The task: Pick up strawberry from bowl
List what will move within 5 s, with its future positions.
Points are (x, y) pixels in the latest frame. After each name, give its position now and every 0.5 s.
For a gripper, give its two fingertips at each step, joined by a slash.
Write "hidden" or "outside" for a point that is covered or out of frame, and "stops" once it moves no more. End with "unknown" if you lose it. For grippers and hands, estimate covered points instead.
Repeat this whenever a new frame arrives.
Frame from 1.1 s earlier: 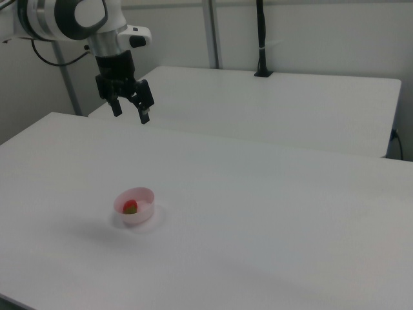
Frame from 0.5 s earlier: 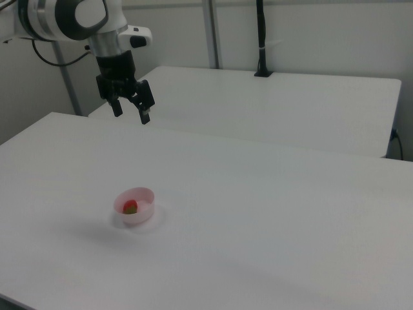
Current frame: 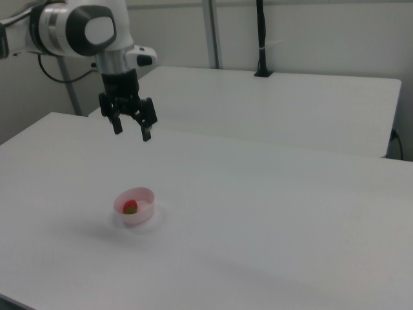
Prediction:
red strawberry: (130, 209) (130, 209) (130, 209) (131, 209) (132, 208) (134, 206) (147, 196) (165, 186) (212, 201) (223, 228) (226, 237)
gripper: (148, 140)/(121, 134) (150, 175)/(128, 170) (147, 194)/(125, 189) (146, 206)/(124, 203) (146, 211)/(126, 207) (144, 211)/(133, 209) (143, 194)/(132, 192) (174, 188)/(162, 186) (224, 202)/(210, 200) (229, 179)/(200, 177) (173, 131)/(147, 128)

